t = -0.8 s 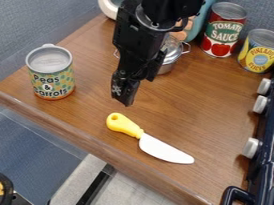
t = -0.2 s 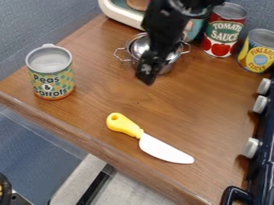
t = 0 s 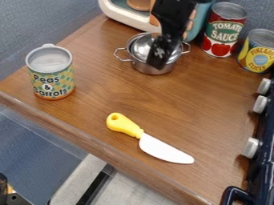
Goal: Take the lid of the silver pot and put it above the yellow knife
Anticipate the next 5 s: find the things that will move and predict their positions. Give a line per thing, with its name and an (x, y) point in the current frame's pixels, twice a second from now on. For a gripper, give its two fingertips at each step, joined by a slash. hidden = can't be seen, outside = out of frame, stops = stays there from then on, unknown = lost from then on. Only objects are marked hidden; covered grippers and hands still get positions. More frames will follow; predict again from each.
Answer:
silver pot lid: (157, 48) (157, 48) (156, 49) (155, 49) (159, 47) (167, 61) (174, 86) (181, 112) (186, 118) (190, 119) (189, 125)
black robot gripper: (154, 67)/(162, 66) (155, 49)/(163, 47) (151, 49)/(159, 45) (151, 46)/(159, 44) (155, 43)/(162, 42) (162, 58)/(169, 56) (169, 85)/(176, 82) (176, 112)/(182, 107) (182, 118)/(188, 113) (187, 118)/(193, 113) (191, 116)/(197, 110)

